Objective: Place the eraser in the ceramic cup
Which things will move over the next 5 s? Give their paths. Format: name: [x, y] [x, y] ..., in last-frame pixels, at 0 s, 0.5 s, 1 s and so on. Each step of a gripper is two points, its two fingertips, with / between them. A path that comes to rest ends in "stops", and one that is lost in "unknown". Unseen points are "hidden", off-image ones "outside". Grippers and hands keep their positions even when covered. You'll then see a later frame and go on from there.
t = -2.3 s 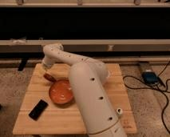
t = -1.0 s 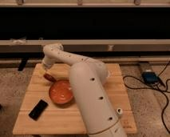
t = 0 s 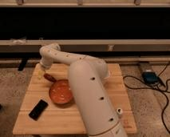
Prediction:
black eraser: [38, 110] [38, 110] [38, 110] [38, 110] [38, 110] [38, 110] [39, 109] [39, 109] [38, 110] [37, 107] [44, 100]
robot's right gripper: [39, 79]/[46, 67] [31, 91]/[36, 75] [30, 106]/[31, 89] [34, 121]/[34, 102] [32, 124]/[32, 105] [35, 123]/[33, 104] [36, 121]/[33, 104] [34, 117]/[33, 110] [31, 114]/[30, 113] [30, 111]/[30, 110] [35, 100]/[36, 99]

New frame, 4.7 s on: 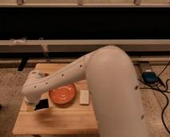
black eraser: [38, 105] [48, 97] [61, 87] [72, 74] [82, 67] [92, 67] [97, 67] [99, 67] [100, 68] [102, 75] [103, 76]
robot's right gripper: [31, 107]/[31, 106] [42, 96]/[43, 95] [56, 85]/[57, 84] [68, 71]/[69, 70] [79, 64]/[79, 63] [89, 62]/[90, 62] [94, 63]/[95, 62] [91, 65]/[99, 60] [90, 68]/[103, 60] [91, 69]/[104, 60] [89, 67]/[101, 56]

